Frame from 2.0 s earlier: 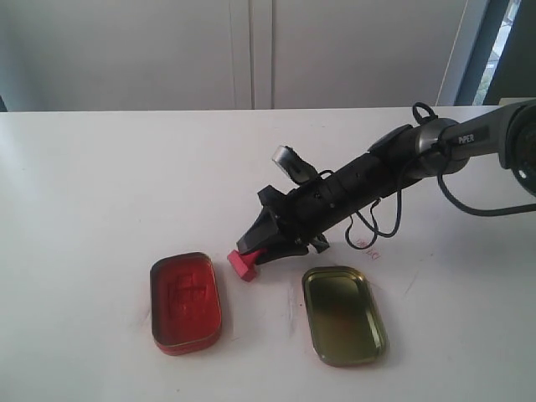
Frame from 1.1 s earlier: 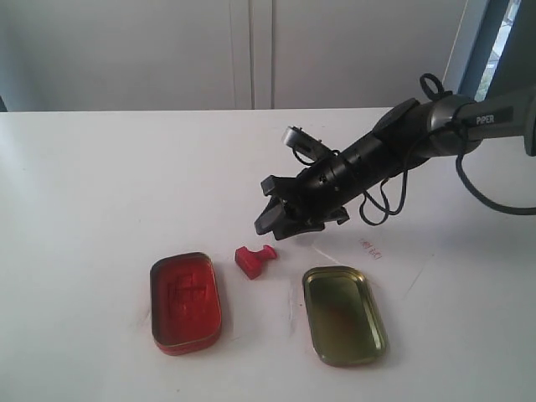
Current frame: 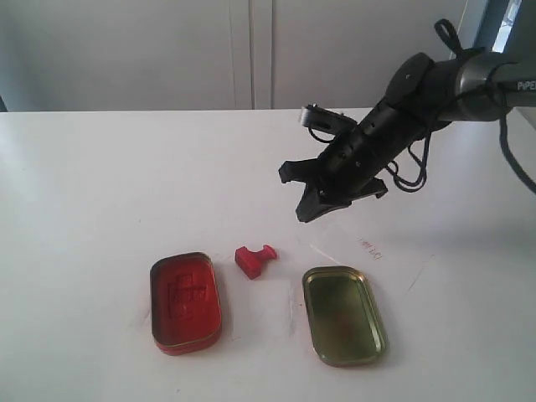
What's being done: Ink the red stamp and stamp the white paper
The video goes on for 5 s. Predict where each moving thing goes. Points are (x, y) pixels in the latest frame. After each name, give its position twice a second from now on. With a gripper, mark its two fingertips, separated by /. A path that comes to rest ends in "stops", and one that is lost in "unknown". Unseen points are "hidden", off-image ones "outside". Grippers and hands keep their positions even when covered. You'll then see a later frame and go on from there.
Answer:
robot's right gripper: (295, 219)/(296, 219) (353, 229)/(353, 229) (401, 227)/(401, 227) (465, 225)/(466, 225) (496, 254)/(496, 254) (519, 249)/(520, 249) outside outside outside outside outside

